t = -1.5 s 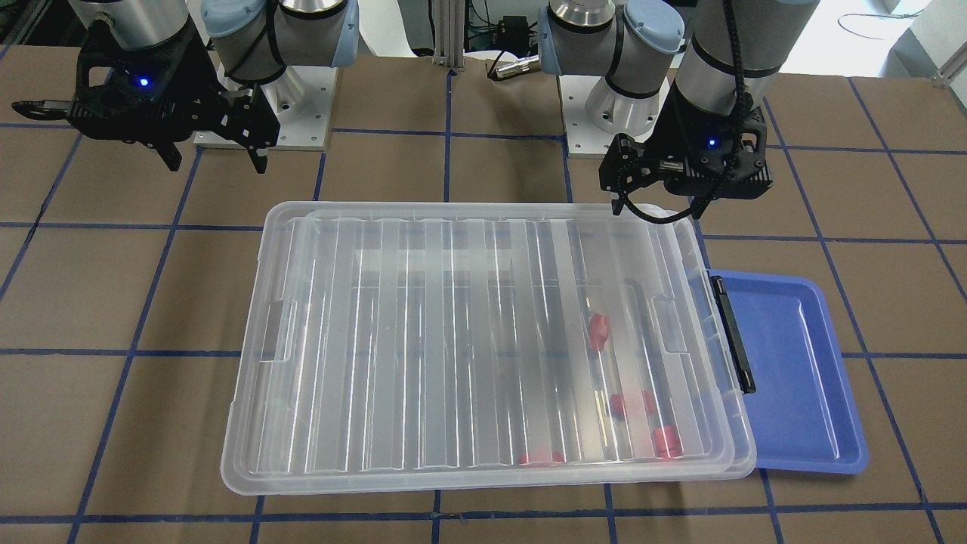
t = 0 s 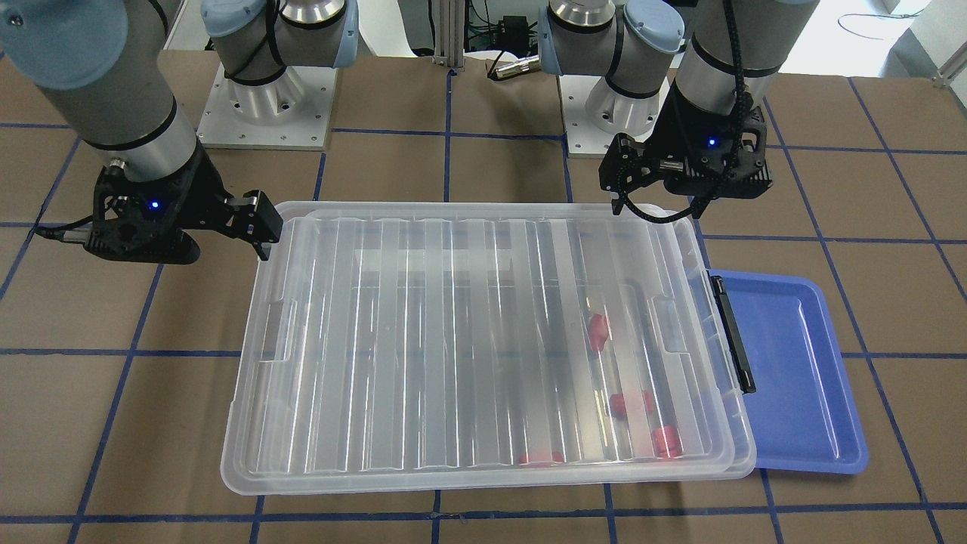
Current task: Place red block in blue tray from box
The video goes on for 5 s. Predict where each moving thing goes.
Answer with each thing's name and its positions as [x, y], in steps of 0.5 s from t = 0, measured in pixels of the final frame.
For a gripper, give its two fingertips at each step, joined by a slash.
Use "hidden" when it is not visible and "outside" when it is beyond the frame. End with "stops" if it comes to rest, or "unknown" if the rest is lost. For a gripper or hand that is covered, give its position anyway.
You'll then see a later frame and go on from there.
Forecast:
clear plastic box lid: [482, 342] [482, 342] [482, 342] [477, 342] [453, 343] [408, 343] [347, 343] [331, 342] [304, 339] [295, 338] [295, 338]
robot's left gripper: [689, 214]/[618, 211] [689, 214]/[618, 211] [689, 214]/[618, 211] [690, 214]/[618, 211] [689, 214]/[618, 211] [690, 214]/[618, 211] [688, 214]/[617, 211] [686, 224]/[615, 221] [671, 276]/[604, 268] [645, 299]/[587, 286] [637, 309]/[582, 293]
robot's right gripper: [265, 251]/[190, 248] [266, 306]/[194, 303] [268, 318]/[199, 314] [269, 323]/[201, 320] [238, 330]/[171, 323] [196, 332]/[129, 322] [139, 329]/[70, 321] [98, 324]/[25, 319] [82, 319]/[7, 314] [75, 311]/outside [82, 274]/[5, 267]

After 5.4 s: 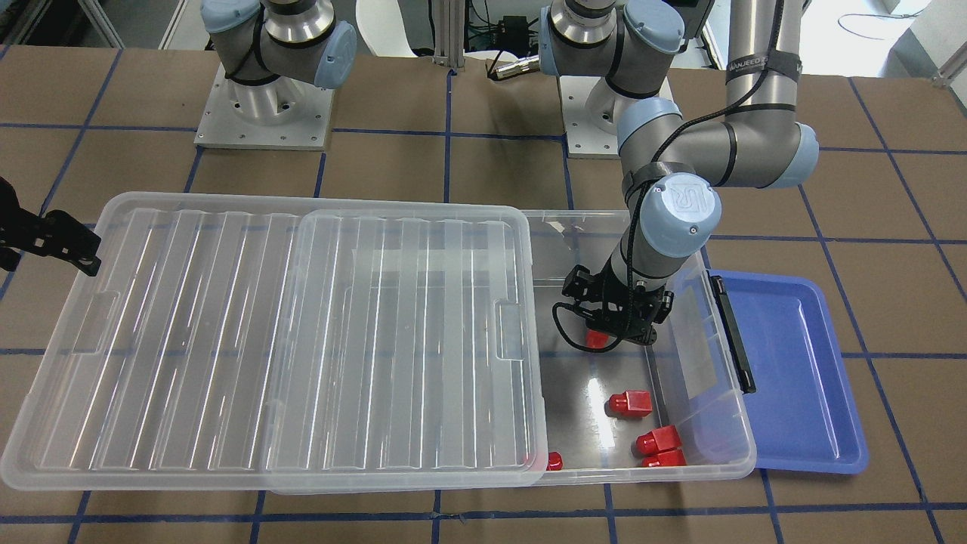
clear plastic box lid: [295, 338] [295, 338] [295, 338] [295, 338] [295, 338] [295, 338] [295, 338] [295, 338] [295, 338] [303, 340] [315, 341]
red block: [598, 332] [598, 334] [598, 336] [609, 336] [651, 336] [726, 342] [800, 348] [791, 358] [772, 367] stops
robot's left gripper: [631, 320]/[578, 305] [623, 327]/[576, 313] [608, 331]/[588, 324] [615, 332]/[596, 327] [663, 314]/[641, 309] [783, 289]/[759, 285] [819, 332]/[798, 329] [793, 356]/[773, 354] [812, 362]/[777, 359] [835, 340]/[779, 333] [801, 292]/[735, 282]
robot's right gripper: [93, 269]/[18, 264] [93, 271]/[18, 265] [93, 272]/[19, 266] [91, 275]/[17, 270] [89, 277]/[15, 271] [76, 275]/outside [62, 277]/outside [51, 281]/outside [47, 288]/outside [66, 288]/outside [83, 295]/[14, 288]

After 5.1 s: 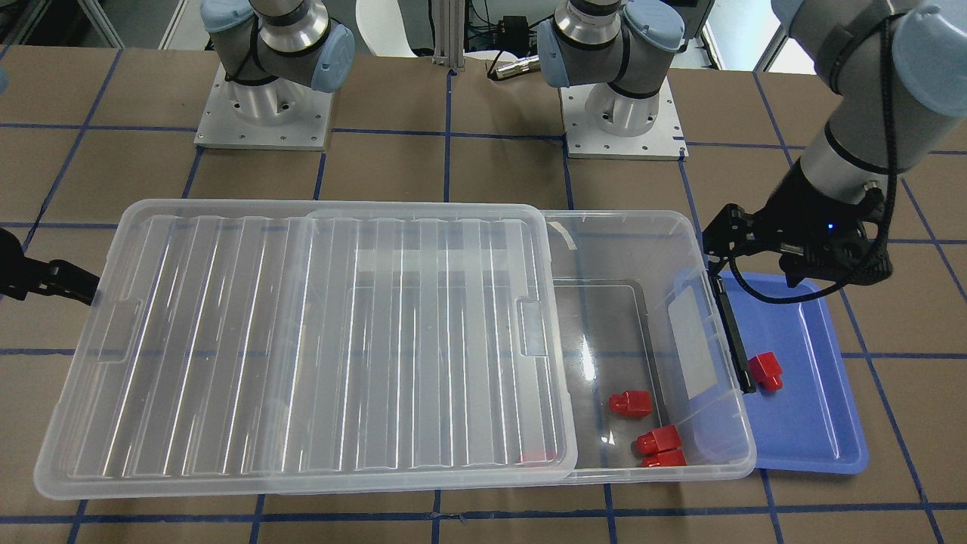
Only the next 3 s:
clear plastic box lid: [319, 342] [370, 342] [421, 342] [472, 342] [479, 342] [484, 342] [489, 342]
robot's left gripper: [784, 282]/[716, 273] [712, 262]/[641, 253] [697, 254]/[625, 245] [704, 251]/[632, 243] stops
robot's right gripper: [92, 298]/[25, 291] [136, 307]/[70, 297] [188, 311]/[123, 297] [238, 310]/[175, 293] [255, 309]/[192, 292] [240, 298]/[173, 281] [251, 216]/[180, 203]

